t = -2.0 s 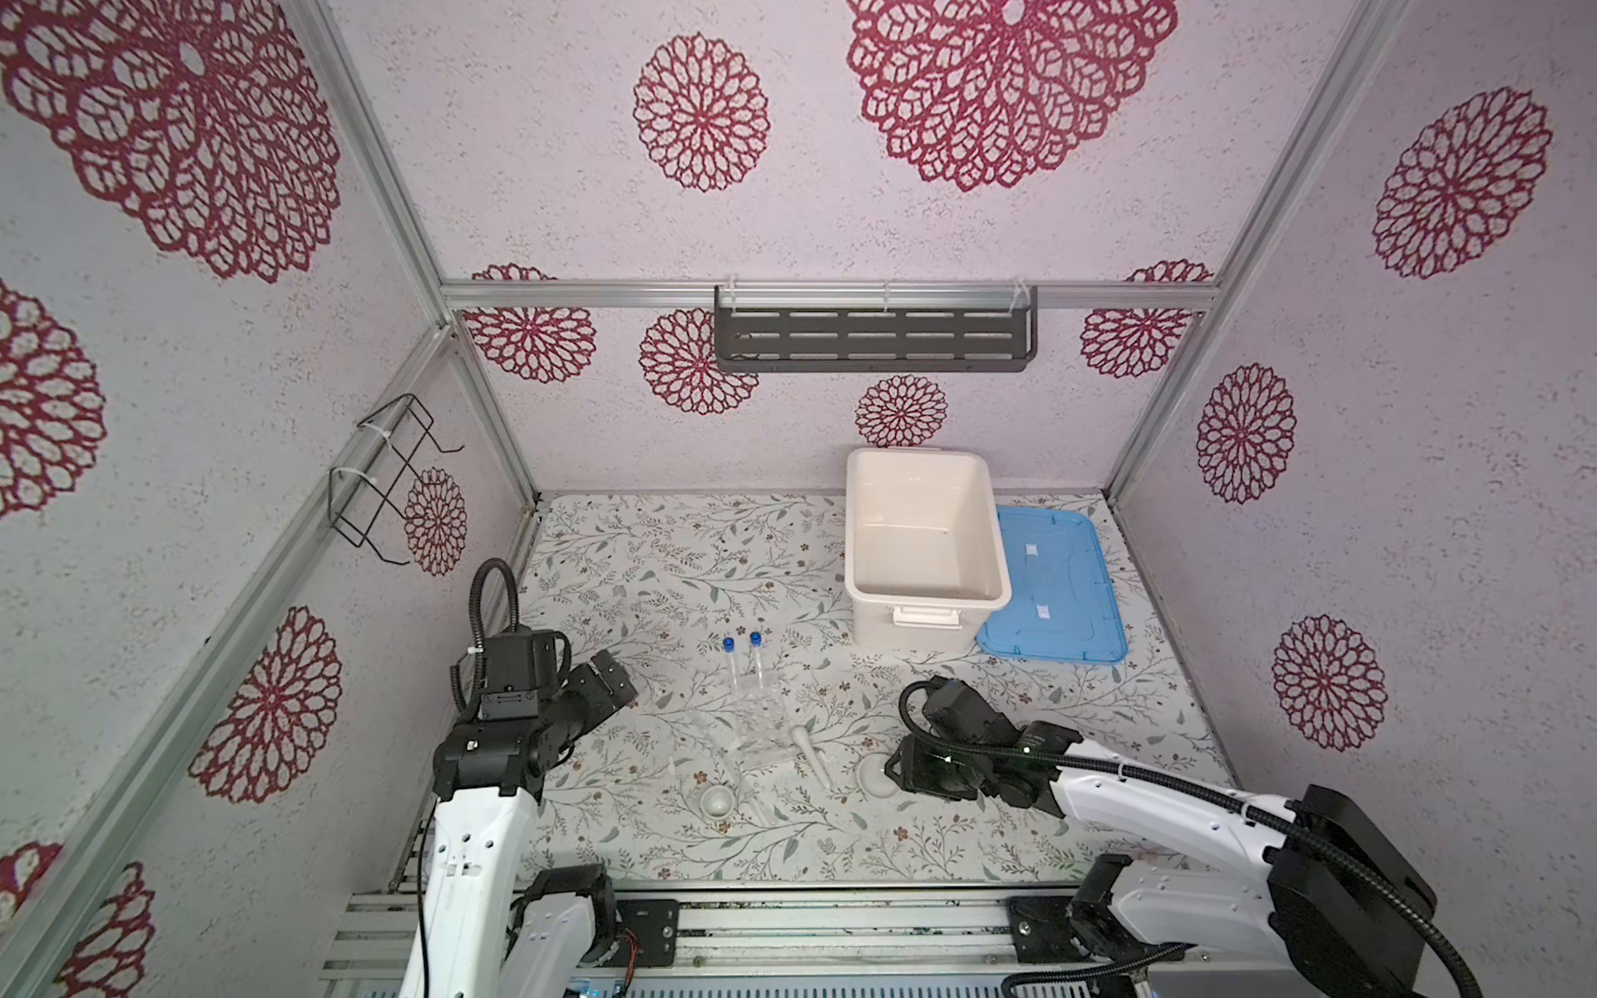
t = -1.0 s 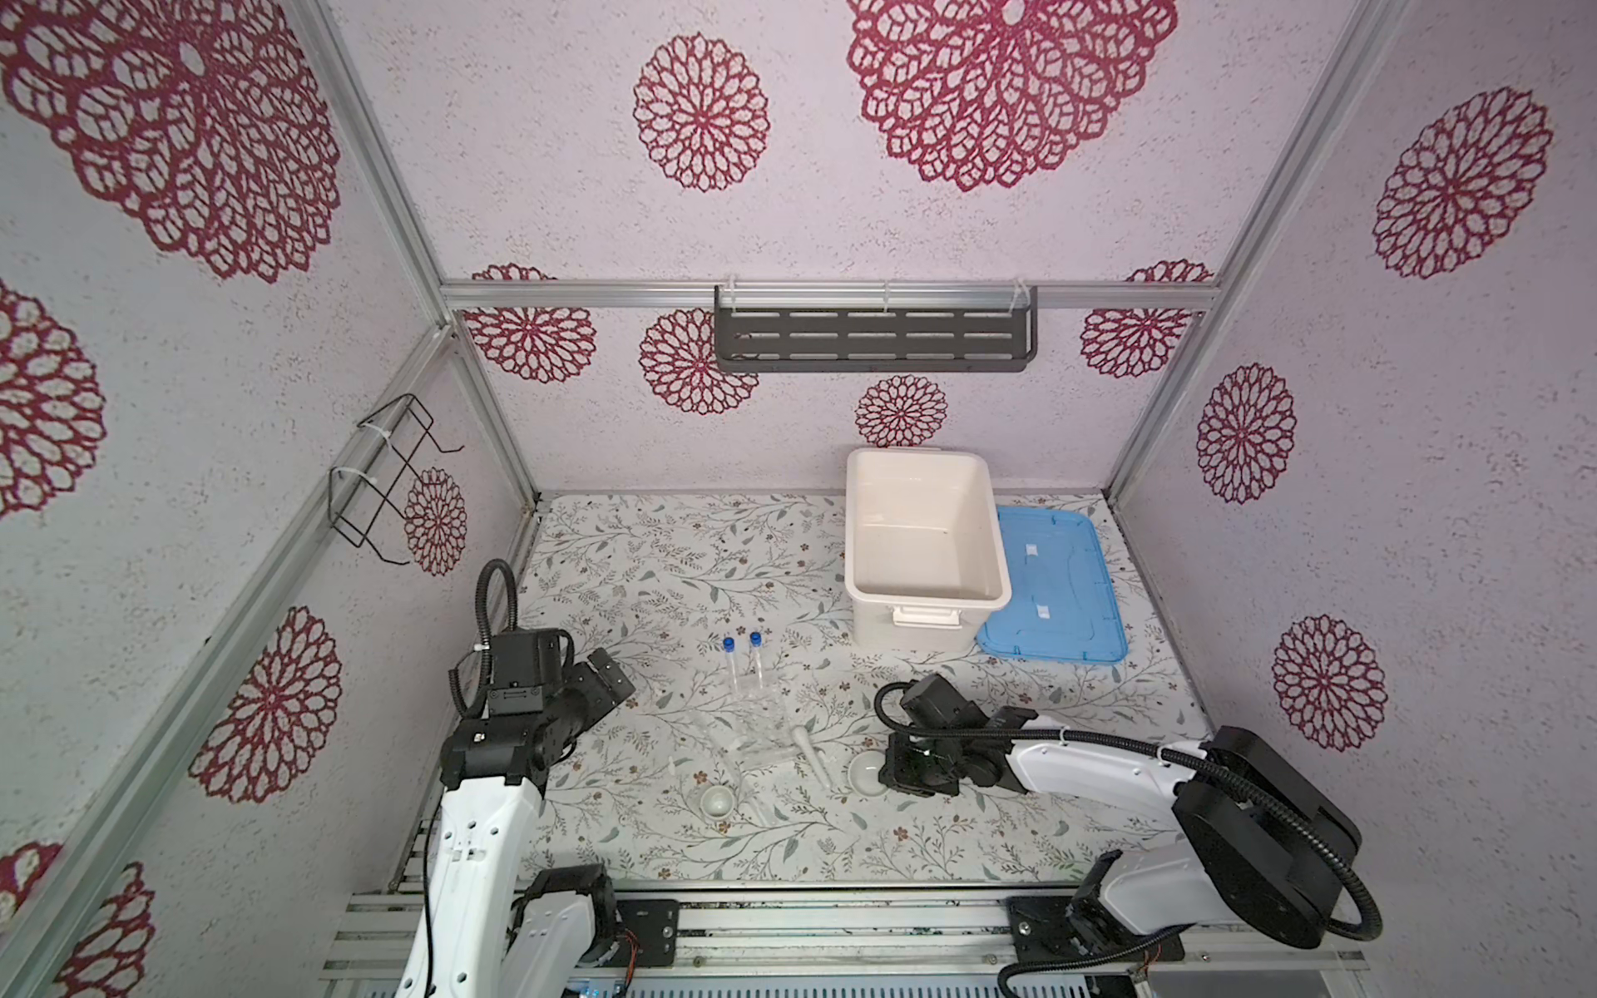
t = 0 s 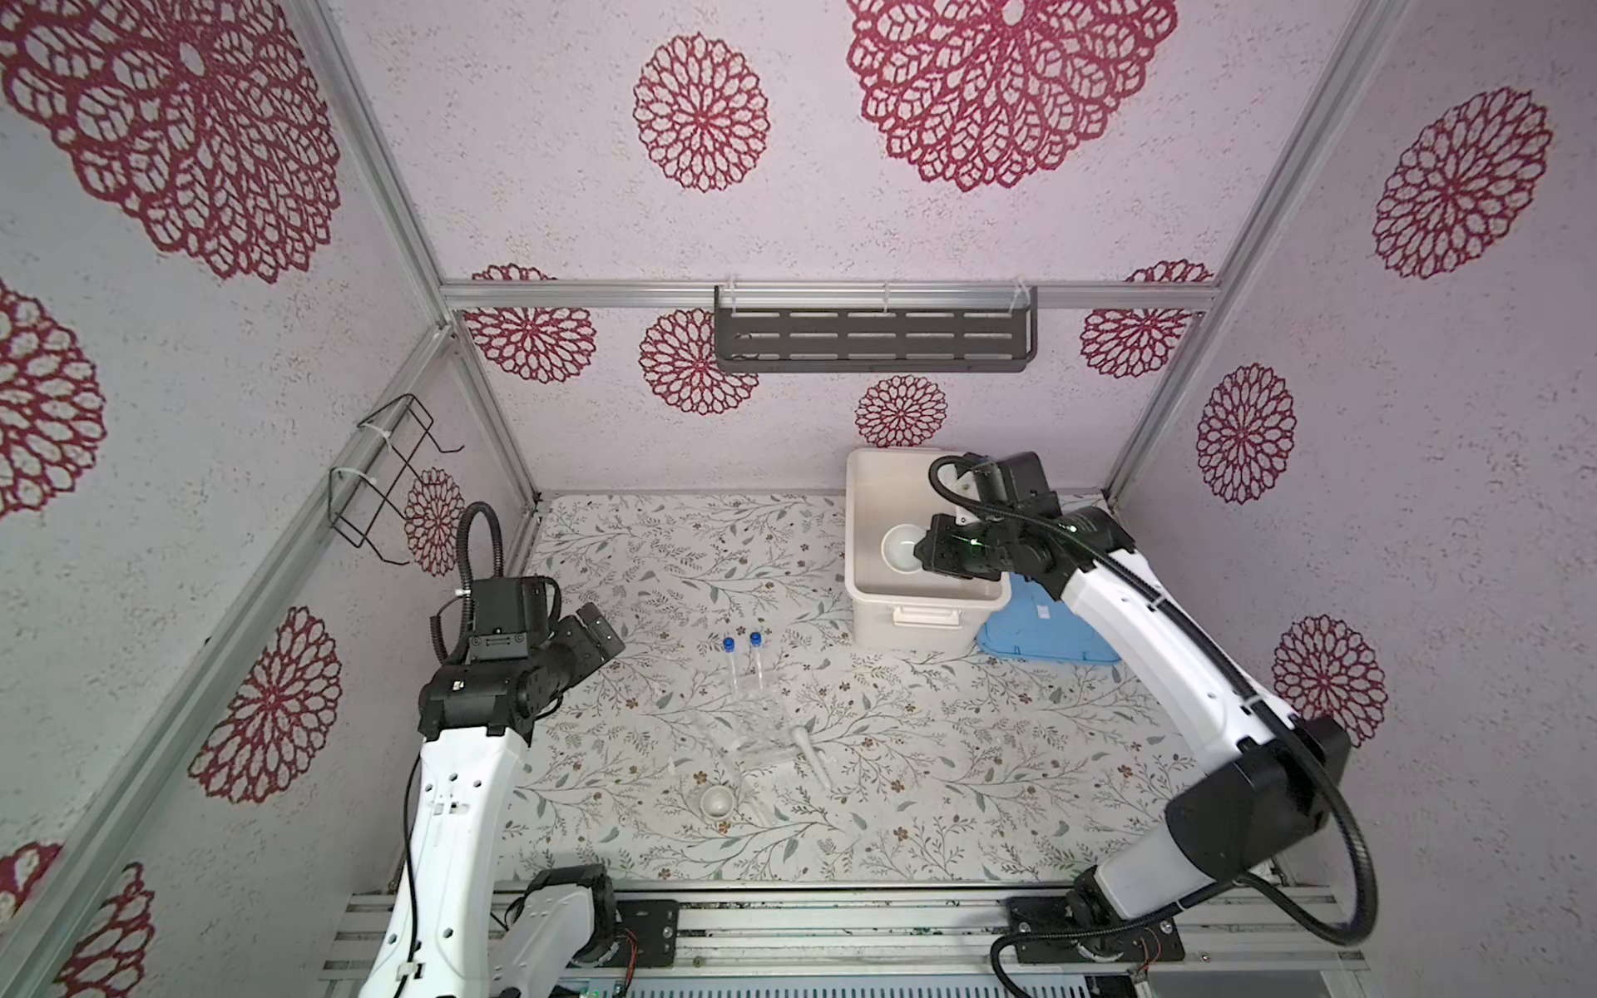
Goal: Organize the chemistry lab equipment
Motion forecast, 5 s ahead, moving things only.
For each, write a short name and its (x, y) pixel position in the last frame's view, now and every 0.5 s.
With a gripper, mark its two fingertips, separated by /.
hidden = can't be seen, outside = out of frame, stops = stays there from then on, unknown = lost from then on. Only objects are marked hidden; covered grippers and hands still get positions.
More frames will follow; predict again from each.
white plastic bin: (923, 549) (916, 550) (908, 553) (894, 563) (880, 573) stops
small white mortar bowl: (903, 546) (878, 562) (858, 577) (853, 593) (849, 609) stops
robot's left gripper: (549, 675)/(608, 630) (553, 690)/(616, 648) (588, 736)/(644, 691) (581, 708)/(636, 662) (572, 696)/(629, 651) (549, 692)/(609, 647) (548, 680)/(608, 638) (556, 673)/(616, 633) (559, 676)/(618, 636) (562, 696)/(621, 654) (567, 704)/(625, 663)
robot's right gripper: (916, 551)/(921, 552) (893, 567)/(897, 567) (859, 586)/(863, 586) (870, 580)/(874, 580) (854, 618)/(858, 618) (848, 625)/(853, 625) (842, 618)/(860, 617) (850, 578)/(876, 575) (838, 569)/(866, 560) (820, 745)/(844, 725) (818, 775)/(844, 751)

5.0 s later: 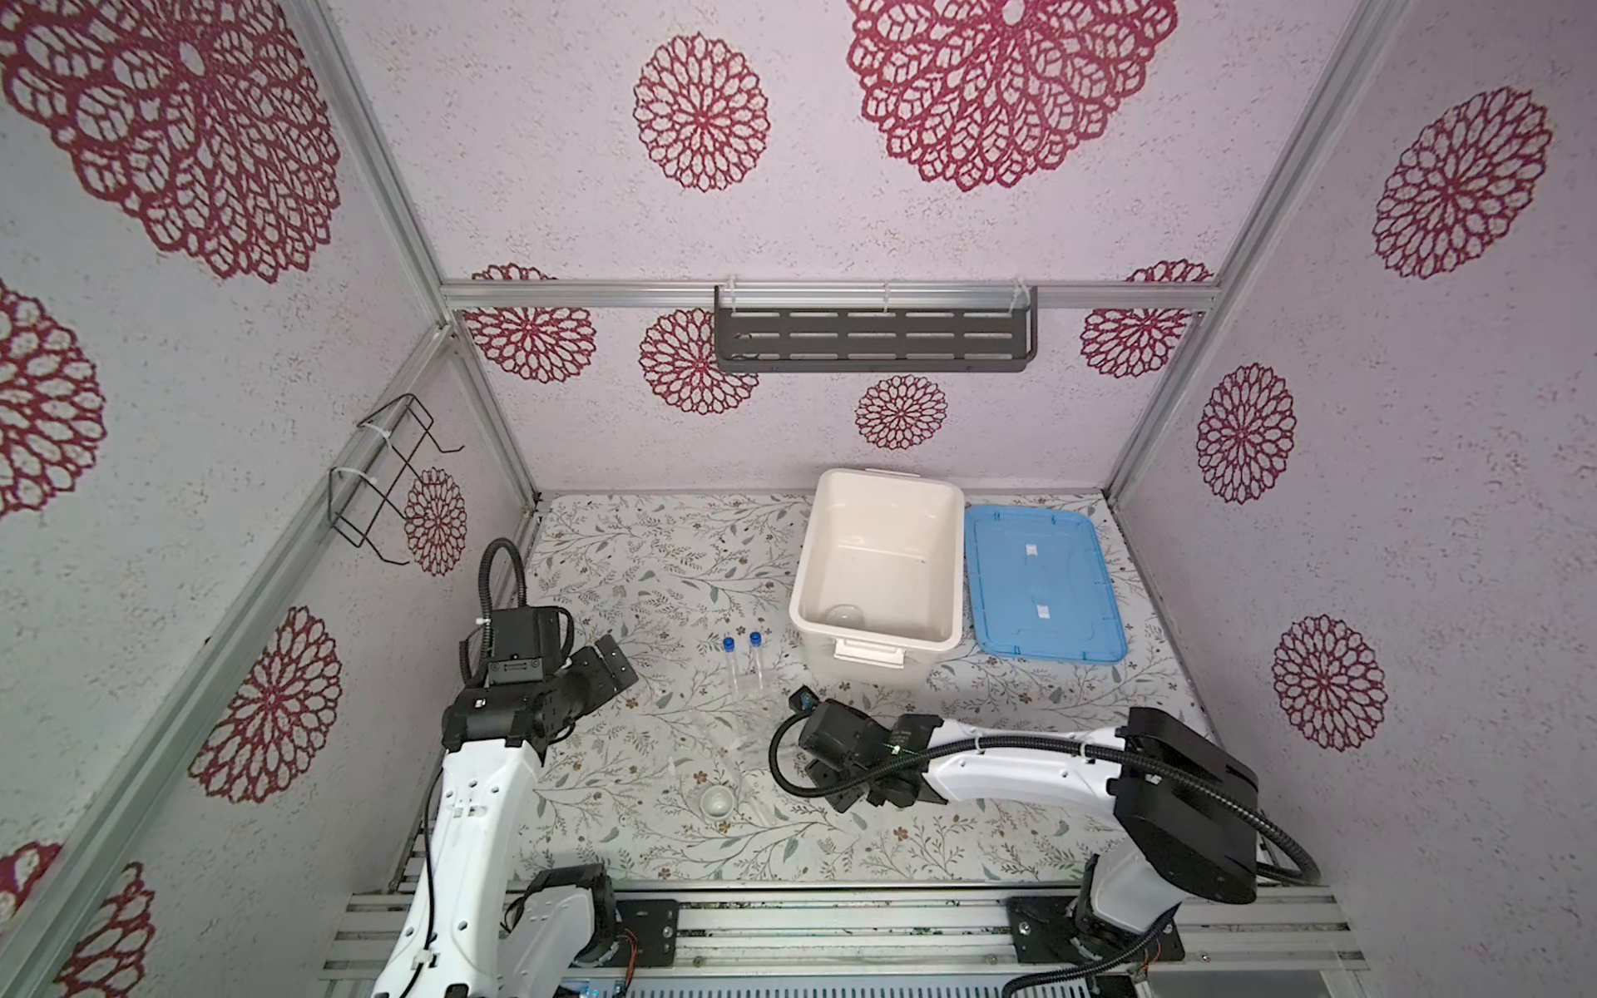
white pestle: hidden (811, 758) (811, 758) (845, 659) (873, 581) (881, 564) hidden hidden (831, 584) stops
robot's left gripper: (567, 704)/(625, 662) (566, 711)/(625, 670) (565, 712)/(624, 671) (562, 713)/(622, 672) (552, 703)/(614, 662) (544, 676)/(608, 637) (581, 707)/(640, 667) (599, 784)/(656, 734) (619, 787)/(675, 740) (631, 803)/(691, 761) (653, 822)/(715, 798)
robot's right gripper: (818, 775)/(844, 751) (815, 760)/(834, 745) (822, 755)/(830, 750) (845, 723)/(854, 719) (872, 576)/(882, 575) (882, 579)/(891, 578) (870, 585)/(878, 583) (859, 568)/(866, 570) (849, 570)/(856, 573) (842, 559)/(859, 564) (872, 489)/(891, 493)

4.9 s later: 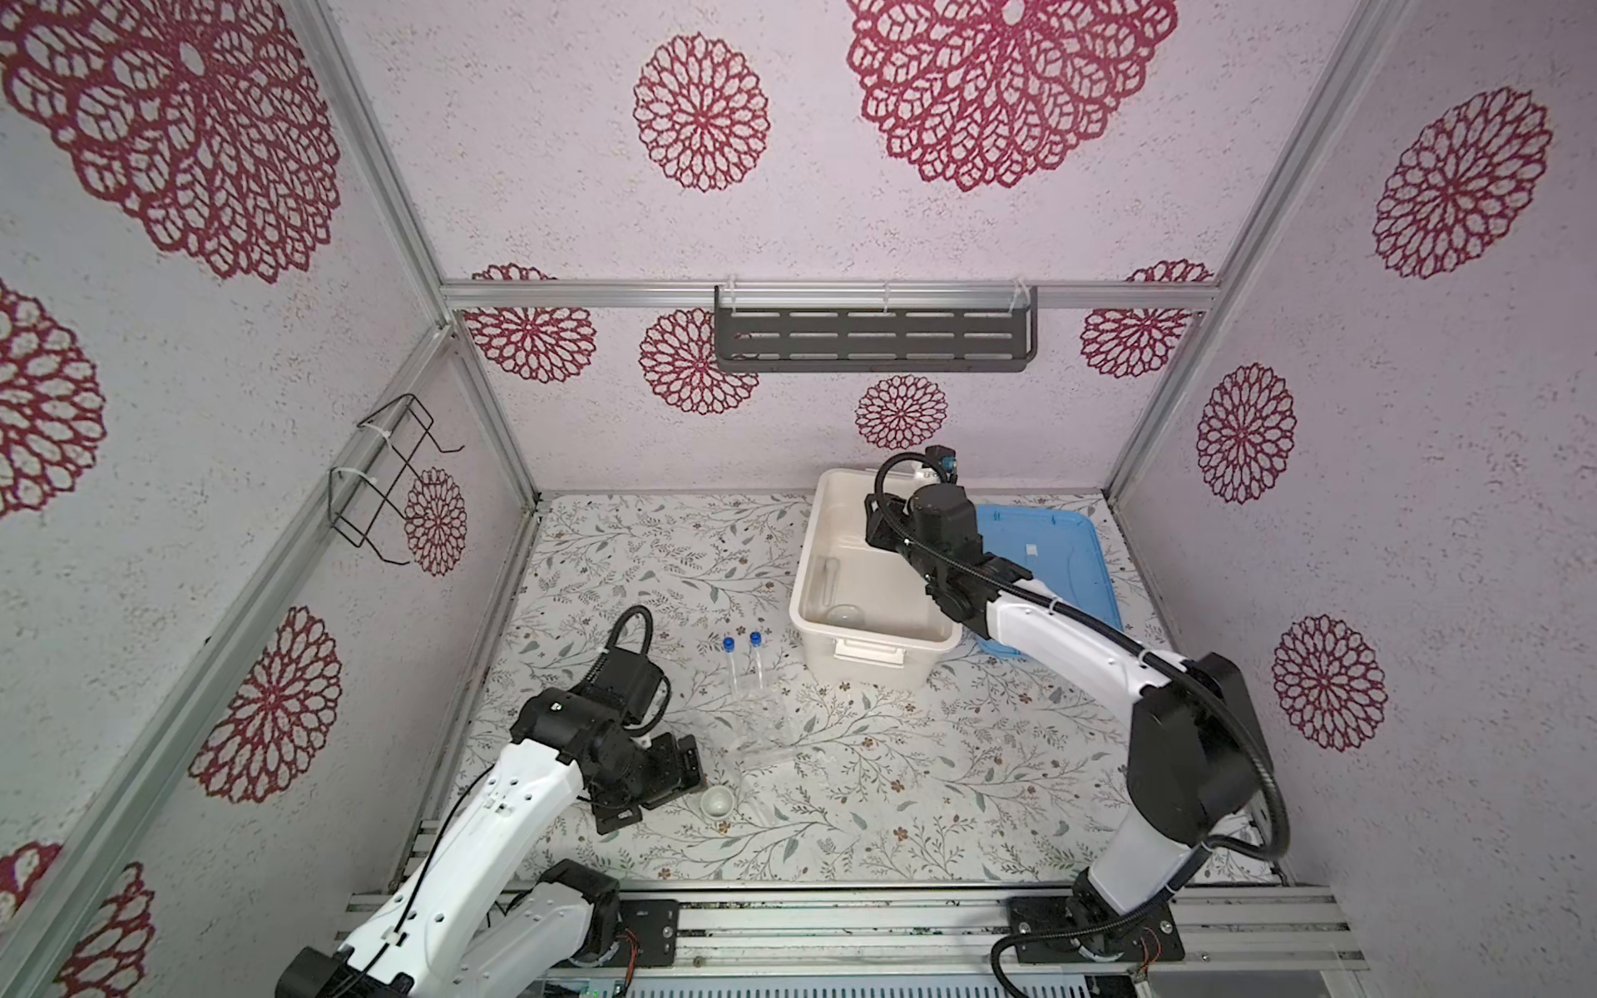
small round dish: (719, 801) (719, 801) (718, 801) (714, 803) hidden hidden (776, 626) (774, 616) hidden hidden hidden
robot's left gripper: (645, 818)/(707, 788) (675, 822)/(724, 804) (686, 827)/(715, 815) (701, 822)/(708, 819) (685, 758)/(693, 756) (696, 659)/(705, 658) (769, 633)/(776, 633) (781, 626)/(788, 624) (852, 696)/(860, 697) (877, 732)/(883, 737) (878, 727)/(883, 733)
robot's right gripper: (867, 498)/(886, 503) (914, 506)/(935, 508) (935, 515)/(959, 516) (957, 518)/(983, 519) (922, 535)/(961, 533) (925, 546)/(965, 547) (851, 628)/(875, 602) (807, 634)/(829, 636) (984, 648)/(1009, 666) (1012, 673)/(1041, 693) (1018, 668)/(1046, 689)

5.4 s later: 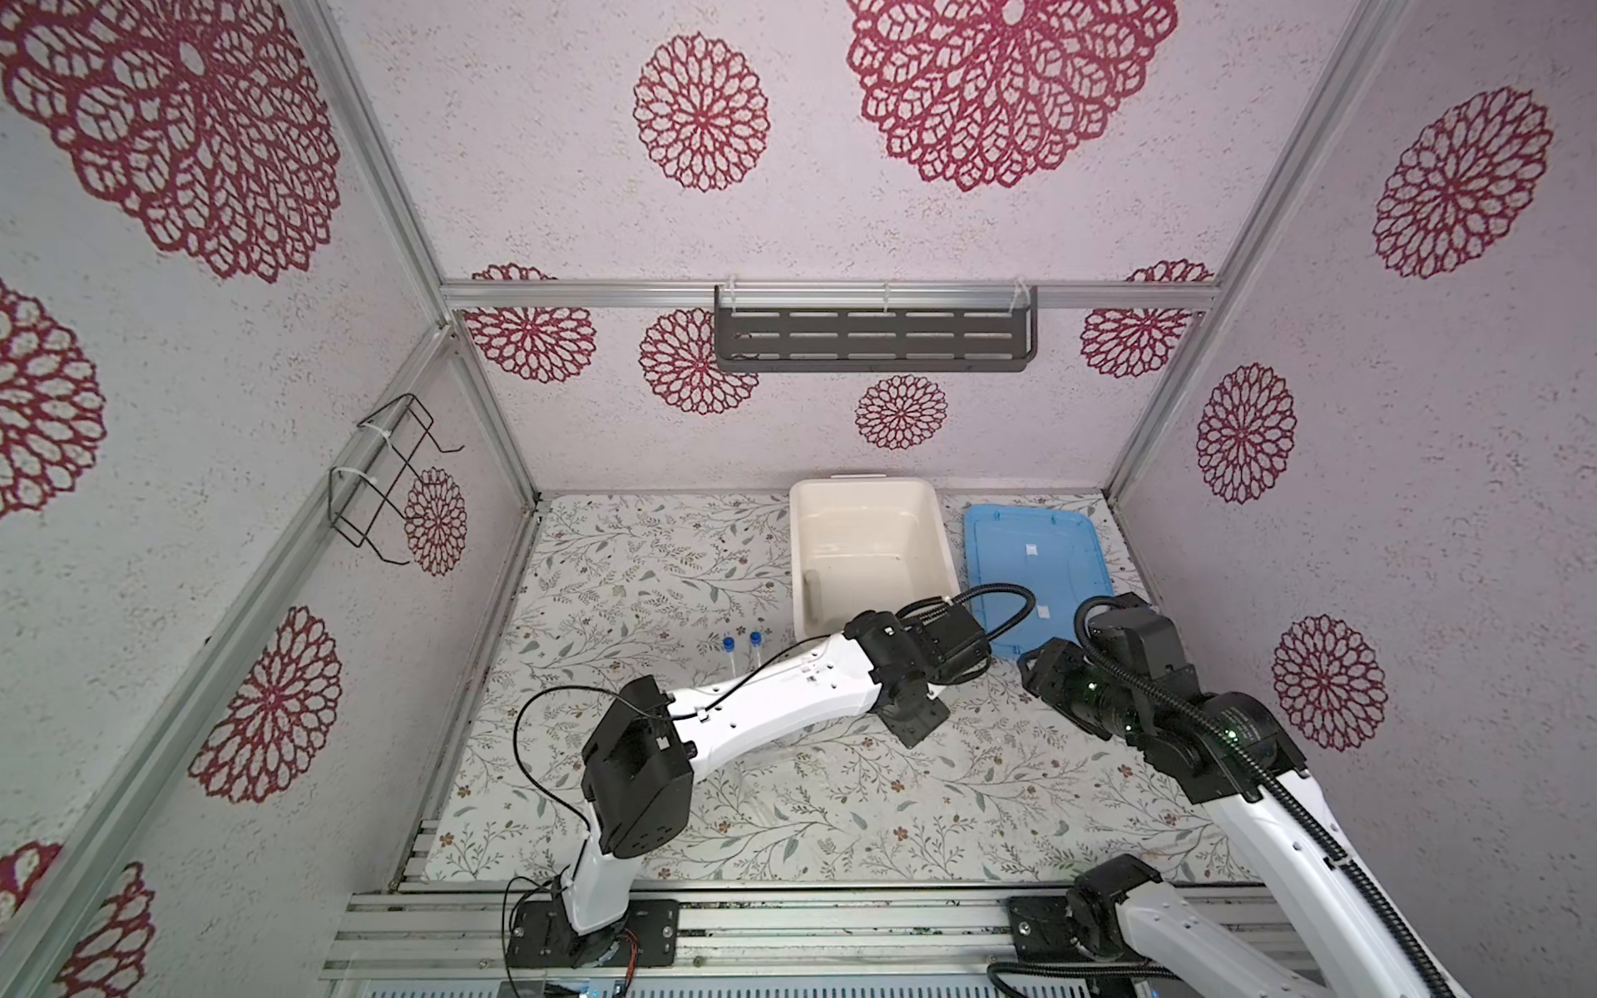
small round dish: hidden hidden hidden (916, 758) (916, 758) (916, 758) (916, 758) (916, 758) (916, 756) (942, 642) (941, 582)
robot's left gripper: (903, 710)/(908, 716) (926, 753)/(929, 760) (924, 754)/(927, 761) (913, 749)/(919, 765) (916, 704)/(927, 728) (876, 617)/(902, 638) (692, 564)/(743, 561) (571, 621)/(635, 592) (559, 648)/(626, 621) (564, 672)/(629, 645) (569, 678)/(634, 650)
robot's right gripper: (1022, 659)/(1050, 681) (1104, 665)/(1130, 697) (1099, 664)/(1126, 693) (1099, 665)/(1127, 694) (1100, 655)/(1128, 682) (1014, 700)/(1042, 720) (926, 753)/(957, 766) (922, 755)/(947, 765) (928, 763)/(932, 764) (950, 703)/(954, 704) (937, 543)/(941, 543)

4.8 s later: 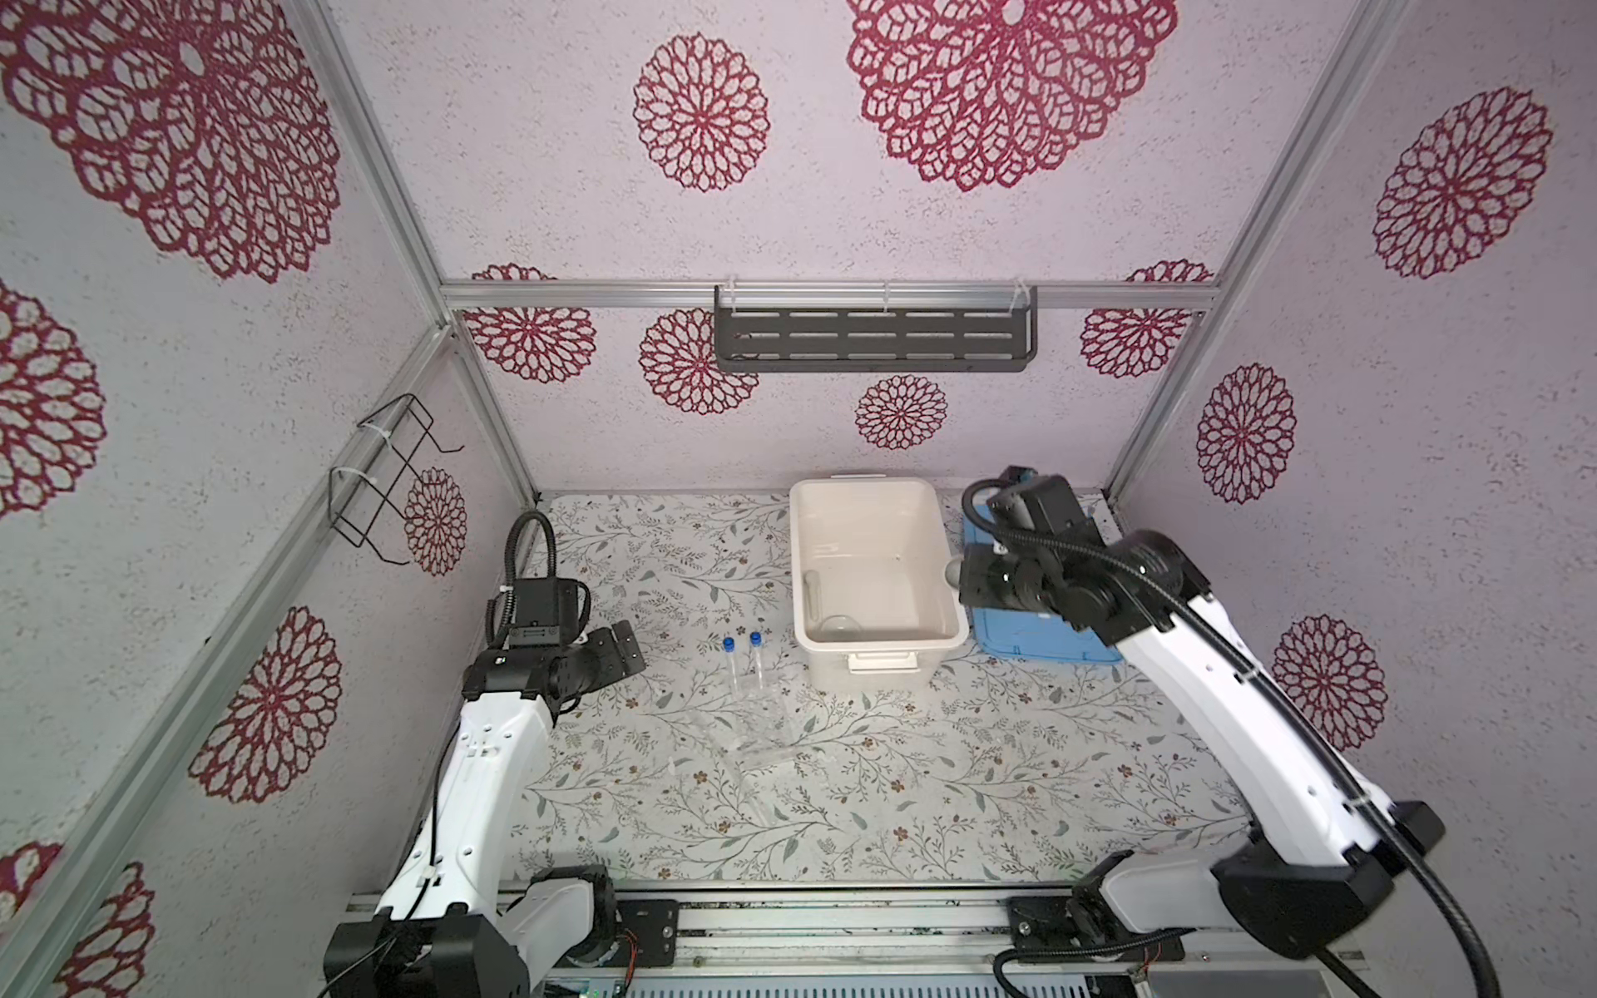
small round dish: (958, 574) (916, 595) (873, 616) stops
robot's left gripper: (568, 678)/(633, 650) (566, 679)/(631, 652) (554, 679)/(620, 651) (547, 678)/(614, 649) (550, 678)/(616, 649) (554, 678)/(619, 648) (544, 689)/(598, 646) (538, 708)/(582, 656) stops
robot's right gripper: (969, 575)/(974, 576) (899, 587)/(903, 587) (883, 611)/(887, 610) (881, 630)/(892, 628) (874, 586)/(892, 583) (804, 639)/(823, 630) (686, 747)/(705, 727) (694, 723)/(715, 705) (693, 718)/(712, 703) (679, 727)/(697, 712) (654, 766)/(672, 743)

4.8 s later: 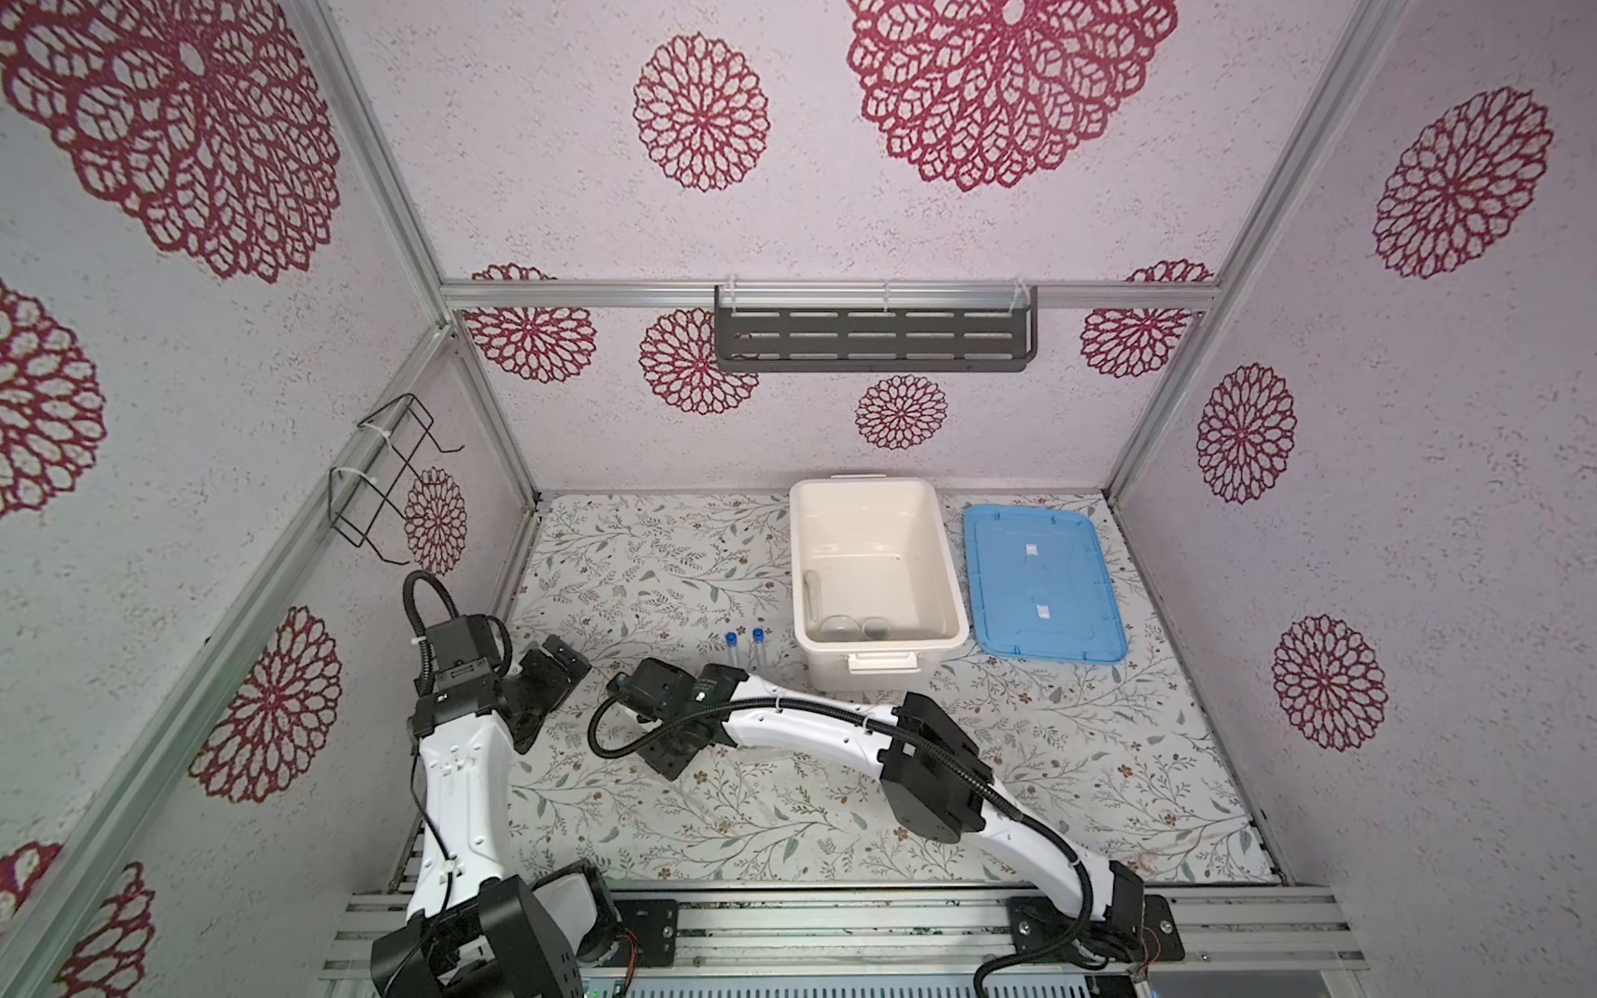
robot's right gripper: (655, 759)/(673, 738) (654, 768)/(671, 744) (682, 774)/(700, 750) (739, 805)/(756, 780) (757, 816)/(775, 791) (765, 814)/(775, 799) (766, 807)/(769, 801) (724, 741)/(729, 735) (833, 598)/(838, 595) (909, 590)/(912, 589) (917, 610)/(926, 608)

